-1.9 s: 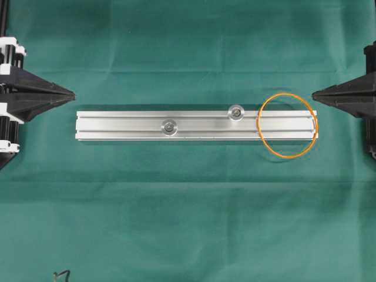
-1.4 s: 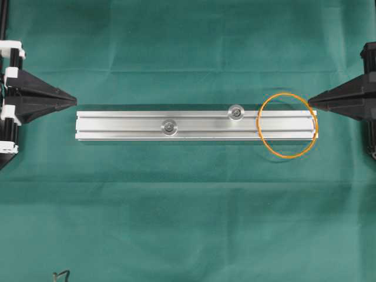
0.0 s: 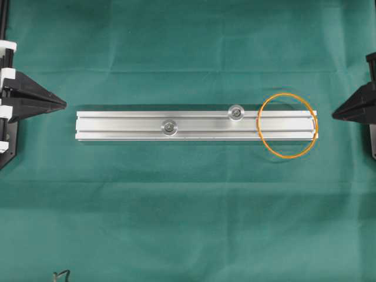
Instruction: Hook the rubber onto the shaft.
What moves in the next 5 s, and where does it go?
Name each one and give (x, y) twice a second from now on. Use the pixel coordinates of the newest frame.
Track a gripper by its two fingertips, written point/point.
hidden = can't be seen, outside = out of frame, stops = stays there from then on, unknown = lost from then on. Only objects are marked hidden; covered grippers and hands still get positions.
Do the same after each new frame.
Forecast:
robot's right gripper: (337, 119)/(337, 118) (356, 119)/(356, 118) (355, 124)/(355, 114) (355, 142)/(355, 97) (355, 142)/(354, 97) (333, 142)/(333, 98) (305, 143)/(305, 99) (305, 143)/(305, 99) (305, 145)/(305, 101) (301, 155)/(301, 113) (295, 170)/(293, 130)

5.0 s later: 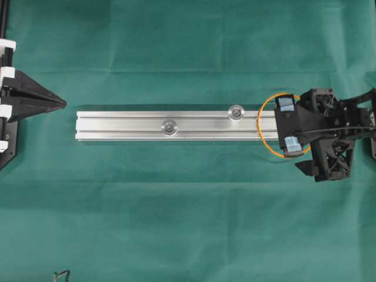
orange rubber ring: (287, 125) (287, 125) (287, 125) (288, 126) (289, 128) (290, 130) (288, 131) (285, 131) (286, 123) (289, 113) (291, 109)
robot's right gripper: (295, 170)/(293, 130) (292, 181)/(290, 142) (289, 184)/(288, 147) (289, 184)/(288, 147) (289, 182)/(288, 149) (291, 167)/(291, 165) (288, 167)/(288, 165) (287, 166)/(287, 164) (292, 154)/(292, 151) (305, 140)/(305, 137) (308, 139)/(307, 136)

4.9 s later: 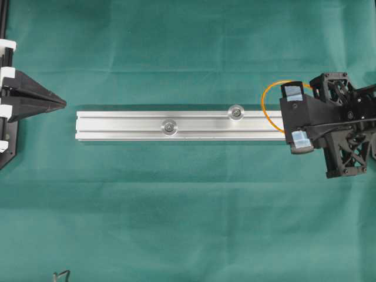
orange rubber ring: (293, 109) (281, 108) (269, 107) (255, 107) (241, 107) (238, 107) (237, 107) (238, 115) (236, 117) (236, 117) (235, 122)
robot's right gripper: (307, 139)/(307, 136) (307, 139)/(307, 136) (287, 138)/(287, 135) (258, 136)/(258, 133) (249, 136)/(249, 133) (249, 136)/(249, 133) (248, 136)/(248, 133) (247, 141)/(247, 138) stops

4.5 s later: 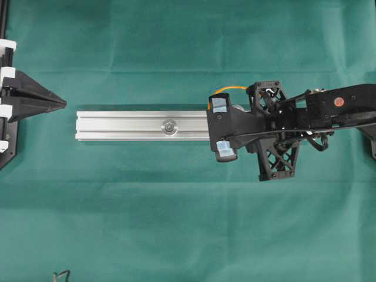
orange rubber ring: (236, 117) (235, 122) (235, 126) (235, 131) (237, 135) (239, 140) (241, 145) (238, 146) (231, 145) (225, 142) (224, 139)
robot's right gripper: (245, 142)/(245, 139) (245, 143)/(245, 140) (243, 150)/(243, 147) (242, 157)/(242, 154) (243, 162)/(242, 160) (244, 172)/(244, 169) (245, 183)/(245, 180) (239, 185)/(240, 182) (225, 187)/(227, 185) (207, 180)/(209, 178) (206, 176)/(208, 175)

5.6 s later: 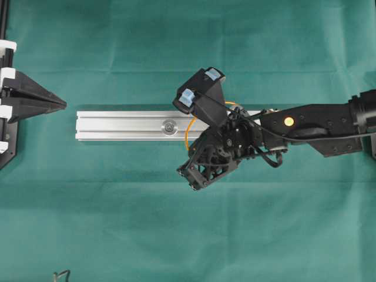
orange rubber ring: (216, 132) (211, 128) (207, 124) (204, 123) (202, 121) stops
robot's right gripper: (190, 159)/(192, 158) (179, 151)/(181, 150) (166, 143)/(168, 141) (163, 137)/(165, 136) (159, 140)/(162, 139) (155, 136)/(157, 135) (155, 134)/(157, 133) (151, 134)/(154, 133) (151, 135)/(153, 134) (152, 138)/(154, 137) (152, 140)/(154, 139)

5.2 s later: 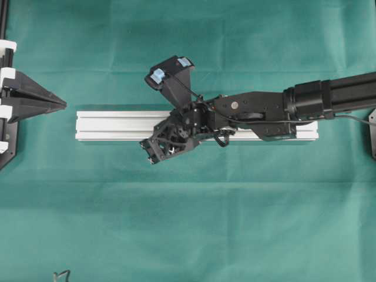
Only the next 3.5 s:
robot's right gripper: (156, 143)/(158, 142) (167, 146)/(169, 145) (181, 145)/(183, 144) (193, 143)/(195, 142) (198, 142)/(200, 141) (188, 147)/(208, 135) (186, 149)/(213, 133) (182, 142)/(210, 124)

